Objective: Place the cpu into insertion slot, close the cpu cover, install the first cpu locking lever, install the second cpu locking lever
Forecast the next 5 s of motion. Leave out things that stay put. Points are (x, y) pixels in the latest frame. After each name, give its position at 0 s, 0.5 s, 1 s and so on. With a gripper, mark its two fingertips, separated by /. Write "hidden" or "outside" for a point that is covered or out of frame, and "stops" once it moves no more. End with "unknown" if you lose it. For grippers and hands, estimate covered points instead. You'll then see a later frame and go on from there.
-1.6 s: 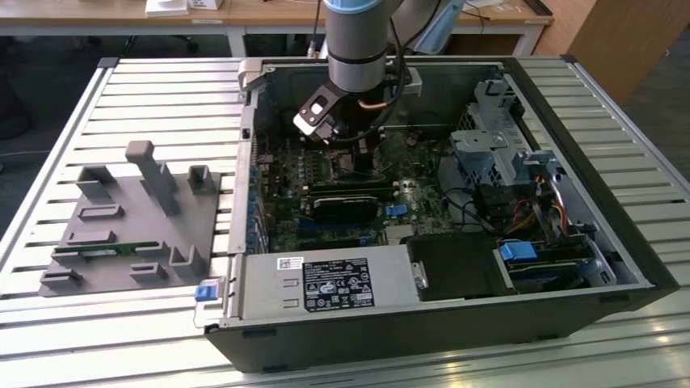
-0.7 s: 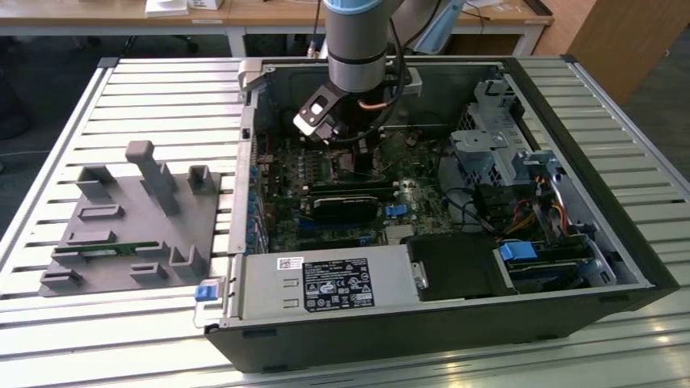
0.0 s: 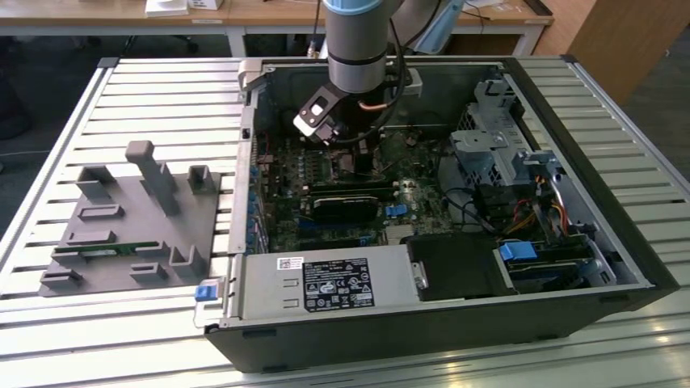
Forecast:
gripper: (360, 182)/(356, 160) (360, 182)/(356, 160) (360, 178)/(356, 156) (360, 176)/(356, 155) (360, 171)/(357, 159) (359, 167)/(358, 162) stops

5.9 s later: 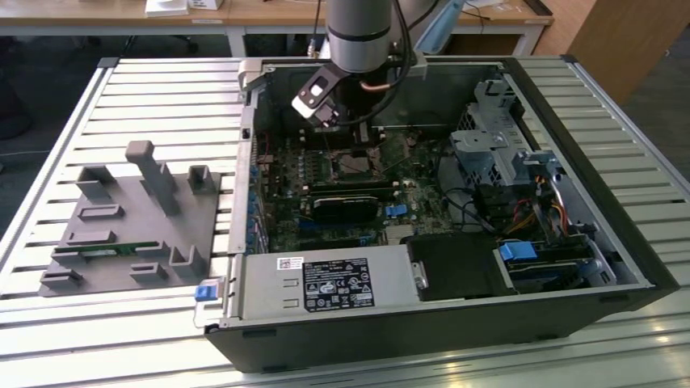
gripper: (359, 161)/(359, 160) (359, 161)/(359, 161) (359, 163)/(359, 162) (361, 164)/(361, 163) (363, 163)/(363, 163) (363, 160)/(363, 160) (366, 160)/(366, 159) (369, 159)/(369, 158) (370, 155)/(370, 155) (373, 153)/(373, 153) (377, 153)/(377, 152)

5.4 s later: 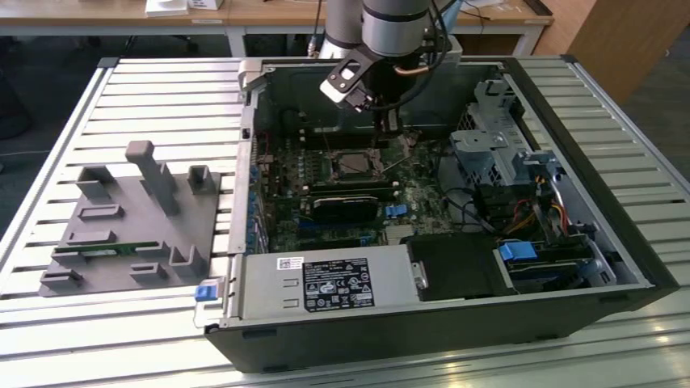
gripper: (380, 152)/(380, 152) (385, 152)/(385, 152) (388, 152)/(387, 151) (390, 150)/(390, 150) (397, 150)/(397, 149) (401, 148)/(401, 148) (404, 147)/(404, 147) (407, 147)/(407, 147) (409, 147)/(409, 146) (412, 146)/(412, 146) (415, 145)/(415, 145)

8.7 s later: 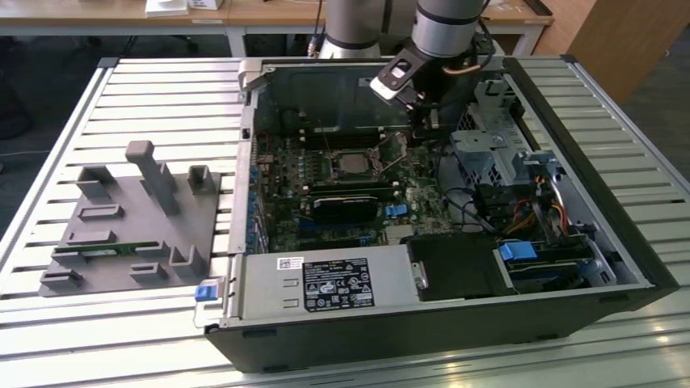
gripper: (413, 149)/(413, 149) (411, 149)/(411, 149) (410, 149)/(410, 149) (408, 150)/(408, 149) (406, 150)/(406, 149) (405, 150)/(405, 150) (403, 150)/(403, 150) (401, 150)/(401, 150) stops

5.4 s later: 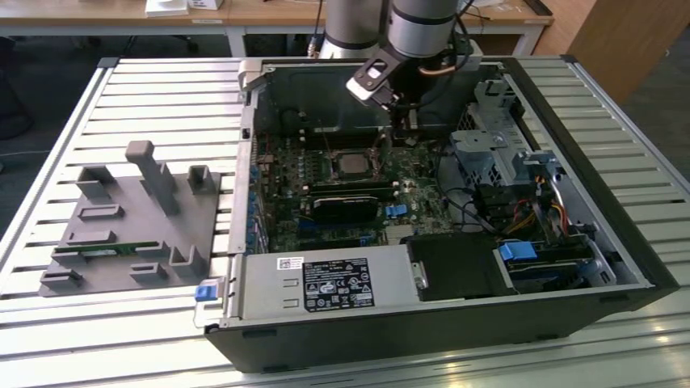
metal CPU cover frame: (381, 147) (380, 147) (379, 147) (377, 147) (376, 147) (371, 150) (359, 159) (355, 163) stops
gripper: (395, 150)/(395, 150) (393, 150)/(393, 150) (392, 150)/(392, 150) (390, 151)/(390, 150) (389, 151)/(389, 150) (386, 151)/(386, 151) stops

